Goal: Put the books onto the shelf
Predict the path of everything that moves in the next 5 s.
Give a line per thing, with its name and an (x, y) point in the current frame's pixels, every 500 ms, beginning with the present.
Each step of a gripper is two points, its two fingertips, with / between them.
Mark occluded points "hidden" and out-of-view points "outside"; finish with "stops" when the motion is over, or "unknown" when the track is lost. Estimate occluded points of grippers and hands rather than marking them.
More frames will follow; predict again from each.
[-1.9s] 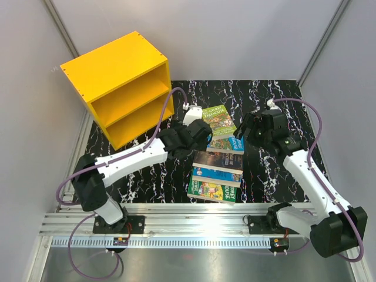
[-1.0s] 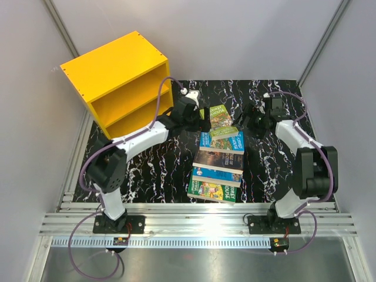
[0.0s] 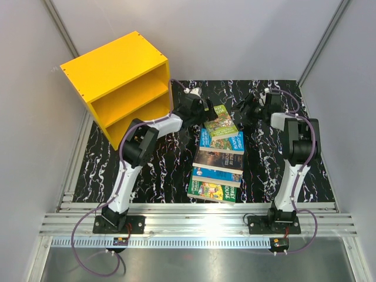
light green 65-Storey Treehouse book: (220, 122) (224, 120) (227, 119) (230, 112) (203, 89) (168, 82) (133, 75) (103, 71) stops
robot's left gripper: (201, 120)/(216, 117) (208, 121)/(218, 118) (214, 118)/(218, 117) (223, 106)/(225, 105) (193, 82)/(196, 82) (101, 55)/(105, 52) (84, 69)/(87, 66) (82, 73)/(88, 67) (73, 81)/(87, 68) (77, 96)/(94, 83) (142, 112)/(161, 108)
robot's right gripper: (231, 110)/(239, 120) (229, 109)/(236, 119) (229, 112)/(237, 121) (230, 108)/(238, 117) (239, 101)/(245, 105) (240, 116)/(246, 120) (238, 121)/(245, 126) (238, 125)/(245, 130) (237, 128)/(245, 133) (235, 132)/(246, 141) (240, 136)/(253, 148)

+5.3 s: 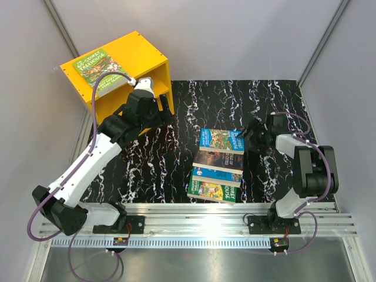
blue 26-Storey Treehouse book: (222, 141) (222, 141) (220, 141) (217, 139) (215, 134) (213, 137) (210, 147) (209, 152) (209, 149) (206, 143) (160, 96)
robot's left gripper: (153, 118)/(172, 115) (155, 120)/(174, 119) (157, 123)/(175, 122) (157, 125)/(175, 124) (160, 126)/(177, 126) (176, 105)/(192, 116) (196, 105)/(206, 120) (203, 116)/(207, 133) (204, 125)/(206, 141) (206, 138)/(207, 141) (183, 109)/(186, 112)
robot's right gripper: (237, 137)/(250, 149) (233, 129)/(243, 140) (232, 133)/(242, 143) (234, 142)/(235, 143) (234, 135)/(234, 136) (236, 132)/(236, 132) (234, 140)/(234, 140) (233, 143)/(233, 143) (234, 142)/(234, 142) (234, 139)/(235, 138) (249, 135)/(260, 127)

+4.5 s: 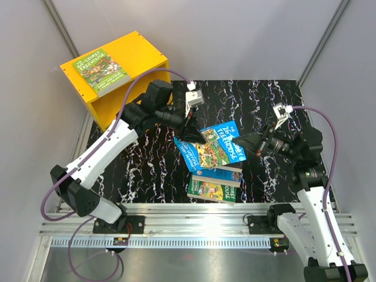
blue 26-Storey Treehouse book: (210, 146) (163, 100) (117, 53) (92, 44) (95, 56) (98, 63) (98, 66) stops
robot's left gripper: (206, 138)/(207, 141) (186, 114)/(189, 117) (112, 54)/(117, 54) (84, 47)/(87, 43) (93, 59)/(94, 55) (92, 66)/(93, 62) (84, 77)/(92, 60) (80, 80)/(93, 61) (71, 108)/(88, 90) (108, 135)/(126, 124) (117, 139)/(135, 129)
robot's right gripper: (234, 139)/(235, 138) (248, 135)/(259, 127) (244, 139)/(253, 136) (243, 140)/(253, 138) (241, 142)/(251, 141) (241, 142)/(251, 141) (241, 143)/(251, 142) (241, 146)/(252, 145) (237, 144)/(249, 151) (237, 152)/(250, 164) (233, 148)/(245, 160)

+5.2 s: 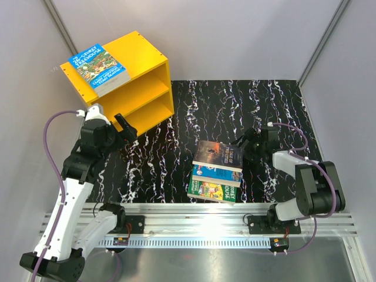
dark A Tale of Two Cities book: (218, 156) (212, 153) (209, 153) (210, 154) (209, 155) (208, 154) (207, 153) (209, 152) (214, 157) (218, 161) (223, 155)
blue book with round emblem: (217, 172) (217, 172) (217, 172) (217, 172) (217, 172) (217, 172) (217, 172) (214, 172) (208, 174) stops
robot's left gripper: (117, 139)/(136, 130) (117, 141)/(136, 132) (135, 144)/(153, 138) (164, 148)/(182, 144) (185, 140)/(201, 137) (190, 142)/(206, 139) (191, 140)/(207, 137) (190, 139)/(207, 136) (203, 142)/(218, 139) (204, 145)/(219, 142) (204, 149)/(219, 146)
robot's right gripper: (232, 144)/(243, 155) (232, 149)/(234, 151) (232, 151)/(233, 152) (234, 153)/(235, 154) (233, 154)/(234, 155) (231, 153)/(232, 154) (227, 149)/(231, 154) (227, 147)/(230, 152) (222, 158)/(223, 163) (224, 160)/(225, 164) (235, 148)/(240, 151)

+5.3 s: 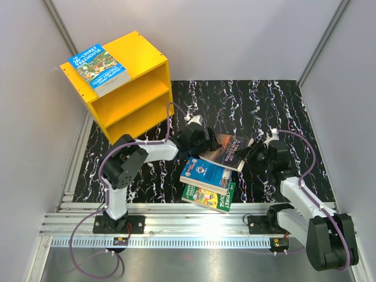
dark A Tale of Two Cities book: (227, 152) (230, 150) (203, 128) (180, 113) (158, 98) (151, 92) (152, 93) (153, 94) (154, 94) (154, 95) (150, 91)
robot's left gripper: (204, 150)/(219, 147) (192, 140)/(210, 139) (146, 138)/(166, 136) (103, 140)/(125, 136) (94, 145)/(116, 142) (85, 152)/(106, 149) (89, 154)/(110, 151) (95, 154)/(116, 151) (97, 154)/(118, 151) (100, 154)/(122, 151) (99, 153)/(121, 151)
robot's right gripper: (236, 153)/(238, 155) (236, 148)/(238, 150) (215, 126)/(216, 128) (179, 97)/(180, 99) (162, 99)/(163, 102) (156, 89)/(159, 95) (159, 90)/(166, 103) (164, 104)/(173, 116) (168, 108)/(168, 108) (170, 115)/(170, 115) (165, 98)/(165, 98)

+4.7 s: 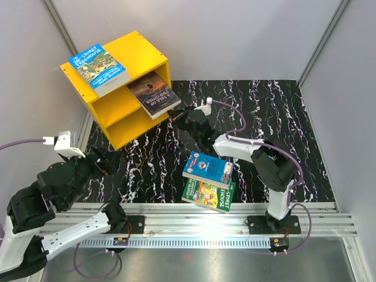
dark A Tale of Two Cities book: (154, 95) (148, 90) (145, 89) stops
robot's left gripper: (100, 154)/(122, 151) (99, 153)/(121, 150) (99, 153)/(122, 151) (99, 153)/(121, 151) (98, 153)/(121, 150) (109, 148)/(134, 146) (136, 140)/(160, 139) (171, 143)/(192, 145) (179, 148)/(198, 150) (183, 152)/(202, 154) (185, 153)/(204, 155)
robot's right gripper: (169, 112)/(169, 112) (163, 98)/(163, 98) (160, 100)/(160, 100) (156, 99)/(156, 99) (149, 110)/(149, 110) (169, 73)/(170, 74) (212, 113)/(228, 119) (226, 150)/(237, 163) (224, 157)/(235, 169) (226, 167)/(236, 180) (220, 162)/(229, 173)

